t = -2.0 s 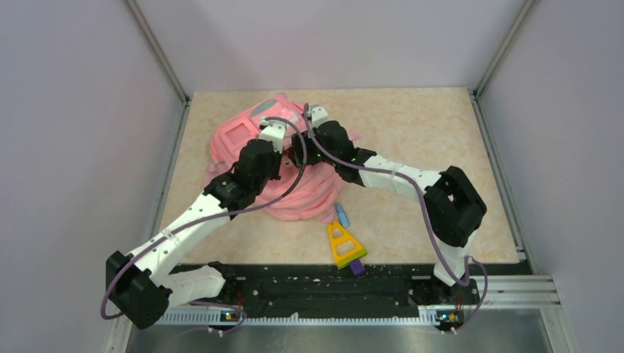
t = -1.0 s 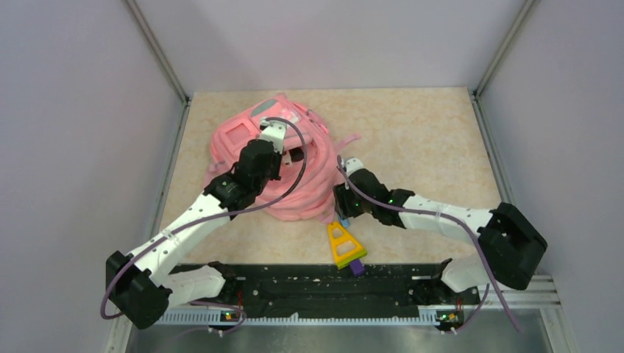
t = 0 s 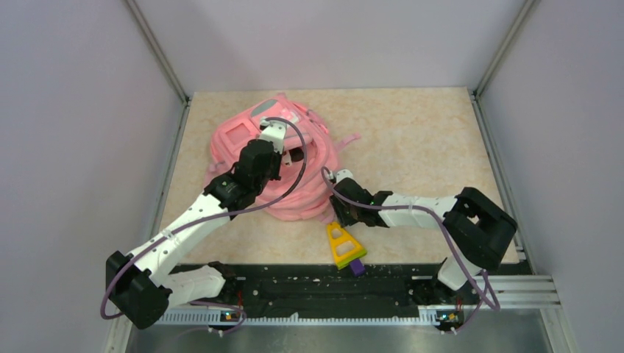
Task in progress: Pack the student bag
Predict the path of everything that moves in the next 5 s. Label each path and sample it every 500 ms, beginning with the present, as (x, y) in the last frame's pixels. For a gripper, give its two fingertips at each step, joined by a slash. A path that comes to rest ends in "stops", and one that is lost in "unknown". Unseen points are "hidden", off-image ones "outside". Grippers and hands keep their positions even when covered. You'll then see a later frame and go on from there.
small blue tube: hidden hidden (340, 189) (310, 172) hidden hidden hidden hidden hidden hidden hidden
robot's left gripper: (275, 158)/(275, 158) (275, 158)/(275, 158) (275, 158)/(275, 158) (276, 158)/(276, 158) (277, 159)/(277, 159) (276, 158)/(276, 158) (277, 158)/(277, 158) (293, 161)/(293, 161) (291, 169)/(312, 178) (277, 186)/(289, 189) (273, 184)/(282, 184)
robot's right gripper: (339, 219)/(348, 214) (343, 217)/(348, 215) (345, 204)/(349, 201) (310, 180)/(315, 178) (283, 171)/(287, 168) (276, 167)/(280, 164) (278, 172)/(288, 165) (317, 176)/(334, 167) (345, 182)/(365, 175) (346, 185)/(364, 178) (348, 188)/(366, 182)

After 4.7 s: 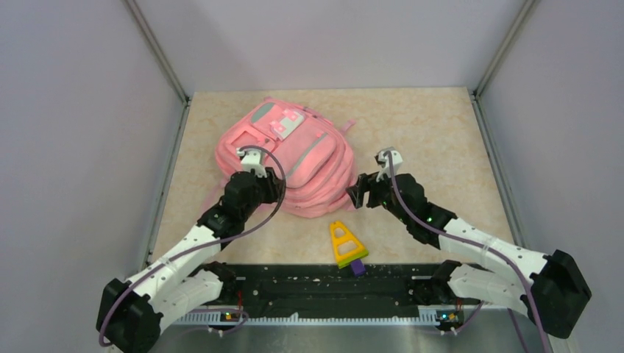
robot's left gripper: (274, 181)/(283, 182) (272, 193)/(281, 193) (276, 190)/(282, 190) (285, 193)/(285, 193) (308, 198)/(308, 198) (317, 193)/(317, 193) (289, 196)/(305, 192) (274, 179)/(286, 172) (279, 182)/(287, 177) (279, 177)/(279, 177) (275, 163)/(275, 163)
robot's right gripper: (348, 187)/(366, 181) (348, 188)/(366, 182) (349, 189)/(367, 184) (346, 189)/(364, 184) (333, 196)/(341, 194) (328, 196)/(328, 196) (330, 201)/(342, 197) (313, 196)/(324, 190) (302, 195)/(309, 191) (310, 190)/(310, 190) (335, 161)/(335, 161)

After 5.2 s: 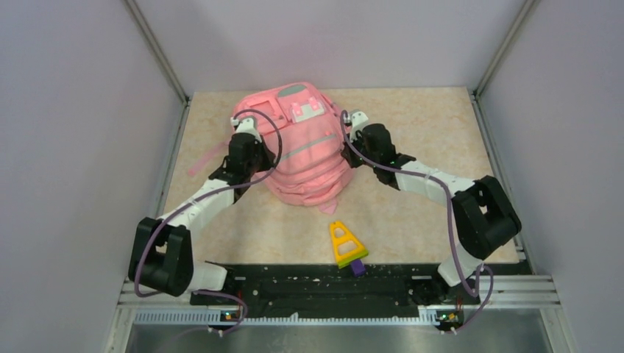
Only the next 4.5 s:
pink backpack: (295, 144) (297, 142) (296, 142) (296, 142) (295, 148) (287, 154) (282, 157) stops
robot's left gripper: (270, 155)/(270, 155) (265, 140)/(285, 144) (322, 149)/(336, 165) (329, 155)/(330, 157) (318, 163)/(318, 163) (306, 169)/(306, 169) (292, 167)/(305, 175) (272, 160)/(296, 168) (241, 139)/(268, 139) (217, 150)/(246, 144)
robot's right gripper: (345, 152)/(345, 152) (346, 153)/(346, 153) (347, 156)/(347, 156) (347, 156)/(347, 156) (344, 155)/(344, 155) (333, 152)/(333, 152) (326, 148)/(333, 141) (368, 136)/(386, 131) (423, 129)/(453, 131) (431, 137)/(463, 140)

